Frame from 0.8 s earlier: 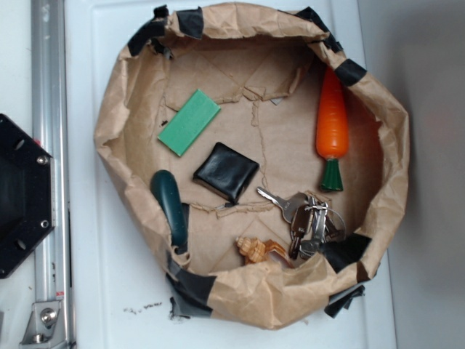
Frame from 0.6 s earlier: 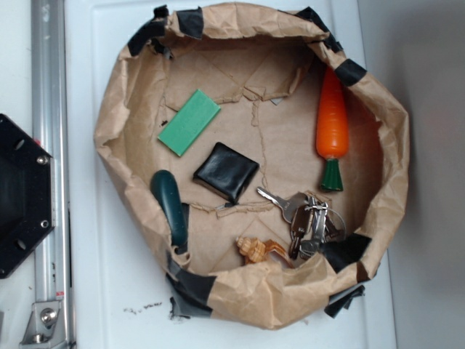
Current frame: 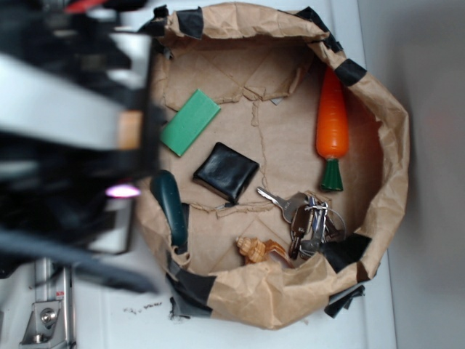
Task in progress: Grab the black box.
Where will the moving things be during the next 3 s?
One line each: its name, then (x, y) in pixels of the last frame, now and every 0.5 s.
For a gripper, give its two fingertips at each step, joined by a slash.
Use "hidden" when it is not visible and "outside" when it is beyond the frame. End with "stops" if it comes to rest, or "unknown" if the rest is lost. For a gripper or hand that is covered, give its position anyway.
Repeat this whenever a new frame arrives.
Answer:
robot gripper: (76, 200)/(80, 102) (184, 190)/(213, 114) (209, 186)/(244, 118) (212, 196)/(242, 136) (208, 199)/(232, 152) (209, 193)/(228, 156) (224, 178)/(246, 138)

